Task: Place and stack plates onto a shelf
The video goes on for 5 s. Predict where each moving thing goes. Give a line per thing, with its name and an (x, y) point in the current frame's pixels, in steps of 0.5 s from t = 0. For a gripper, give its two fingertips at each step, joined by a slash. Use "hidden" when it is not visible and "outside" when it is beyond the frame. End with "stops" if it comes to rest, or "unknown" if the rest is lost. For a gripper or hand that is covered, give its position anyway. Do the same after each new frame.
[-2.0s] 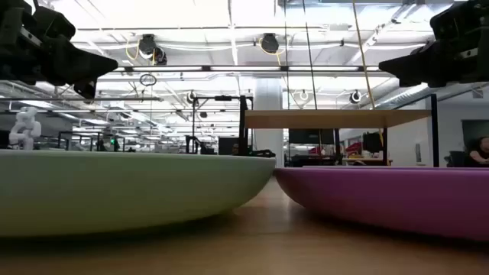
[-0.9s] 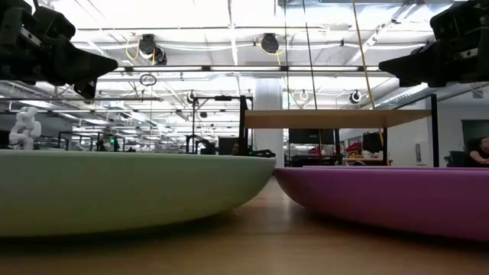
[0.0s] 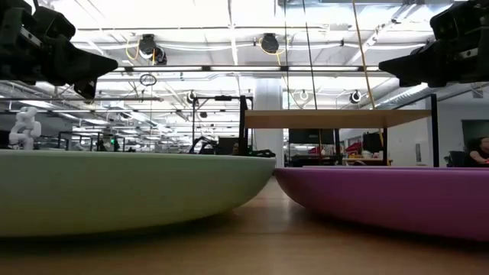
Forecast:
beige plate: (361, 177) (361, 177) (361, 177) (361, 177) (361, 177) (361, 177) (361, 177) (361, 177) (361, 177) (360, 172) (353, 135)
robot's left gripper: (115, 66)/(115, 65) (116, 64)/(115, 64) (116, 57)/(116, 56) (117, 55)/(116, 55) (115, 40)/(114, 40) (119, 1)/(119, 0) (139, 33)/(139, 33) (141, 50)/(141, 50) (141, 46)/(140, 45) stops
robot's right gripper: (385, 80)/(385, 80) (384, 29)/(384, 29) outside outside outside (328, 32)/(328, 32) (368, 82)/(367, 83) (390, 139)/(379, 138) (389, 185)/(381, 181) (383, 183)/(382, 183) (362, 122)/(362, 122)

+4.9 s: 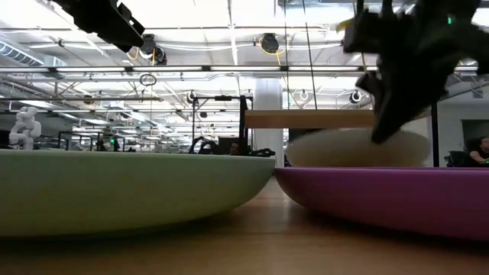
beige plate: (358, 150) (336, 73) (346, 38) (346, 53) (348, 70) (356, 87) (364, 103) stops
robot's left gripper: (143, 44)/(142, 43) (143, 44)/(142, 43) (143, 43)/(142, 43) (143, 43)/(142, 43) (142, 43)/(142, 43) (139, 40)/(139, 39) (140, 39)/(139, 39) (144, 43)/(144, 43) (113, 69)/(110, 67) (125, 89)/(123, 90) (135, 127)/(137, 127)
robot's right gripper: (369, 141)/(369, 141) (352, 47)/(352, 47) (357, 15)/(357, 15) (351, 50)/(351, 50) (345, 69)/(345, 69) (356, 96)/(356, 96) (357, 111)/(357, 111) (356, 109)/(357, 109) (342, 74)/(345, 76) (318, 46)/(318, 48) (322, 40)/(321, 43)

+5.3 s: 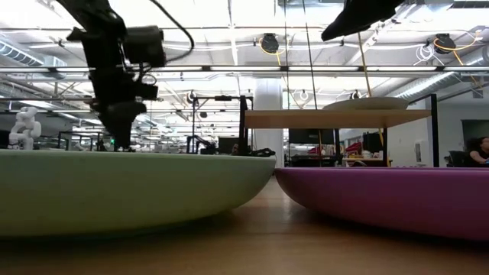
magenta plate: hidden hidden hidden (113, 146) (141, 100) (175, 68) (213, 46) (259, 42) (287, 51) (287, 71) (287, 90)
robot's left gripper: (123, 150)/(127, 153) (119, 163)/(126, 171) (122, 172)/(124, 177) (126, 158)/(126, 159) (150, 101)/(150, 102) (184, 50)/(184, 50) (211, 45)/(211, 45) (257, 47)/(257, 47) (290, 58)/(290, 58) (292, 81)/(292, 82) (293, 90)/(293, 90)
robot's right gripper: (323, 40)/(322, 43) (324, 41)/(322, 44) (324, 41)/(322, 44) (326, 38)/(324, 41) (328, 40)/(326, 43) (331, 44)/(330, 47) (343, 38)/(340, 42) (355, 29)/(350, 34) (368, 31)/(362, 37) (377, 35)/(370, 41) (378, 34)/(372, 40)

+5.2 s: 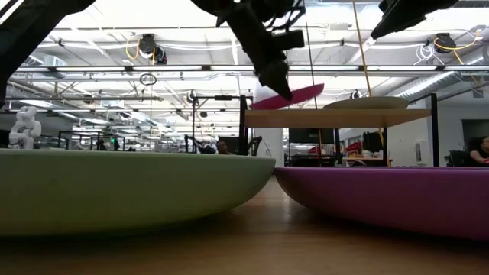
off-white plate: hidden hidden hidden hidden hidden hidden hidden hidden hidden (483, 159) (454, 91)
robot's left gripper: (291, 96)/(291, 97) (288, 99)/(288, 99) (290, 96)/(291, 98) (281, 65)/(282, 66) (245, 37)/(243, 34) (245, 13)/(241, 9) (251, 3)/outside outside outside outside (218, 19)/(213, 11)
robot's right gripper: (378, 34)/(372, 40) (378, 34)/(372, 40) (379, 34)/(372, 41) (380, 33)/(374, 41) (454, 20)/(439, 39) outside outside outside outside outside outside

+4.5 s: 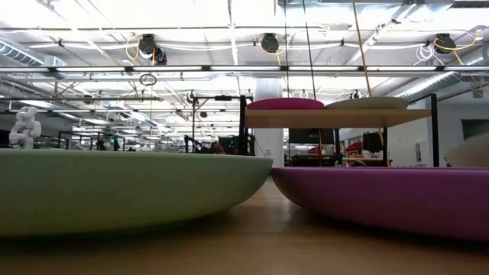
off-white plate: (483, 159) (454, 91) (414, 65) (371, 70) (359, 80) (360, 86) (361, 91) (363, 96) (364, 101) stops
robot's left gripper: outside (218, 19)/(213, 11) (239, 29)/(235, 23) (250, 43)/(247, 40) (254, 50)/(251, 47) (255, 51)/(252, 48) (254, 53)/(251, 50) (253, 52)/(250, 49) (245, 59)/(243, 57) (195, 130)/(190, 131) (184, 138)/(178, 139)
robot's right gripper: outside outside (447, 58)/(447, 58) (394, 68)/(394, 68) (376, 80)/(376, 80) (372, 89)/(372, 89) (371, 91)/(371, 91) (373, 101)/(371, 99) (371, 80)/(368, 78) (382, 66)/(373, 67) (390, 76)/(376, 79)

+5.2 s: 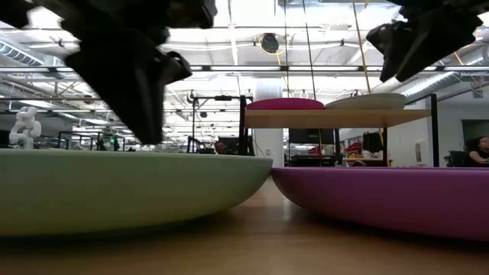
light green plate: (116, 191) (116, 191) (116, 191) (116, 191) (115, 185) (124, 146) (197, 37) (262, 30) (270, 44) (278, 57) (283, 72)
robot's left gripper: (153, 140)/(144, 139) outside outside outside outside outside (76, 44)/(73, 45) (219, 50)/(218, 51) (272, 39)/(271, 40) (273, 58)/(273, 58) (285, 79)/(285, 80)
robot's right gripper: (397, 84)/(382, 86) (401, 106)/(385, 108) (399, 113)/(388, 115) (397, 112)/(387, 113) (397, 112)/(387, 114) (397, 112)/(387, 113) (401, 116)/(391, 117) (435, 117)/(424, 121) (442, 114)/(432, 117) (432, 105)/(422, 109) (422, 100)/(413, 103)

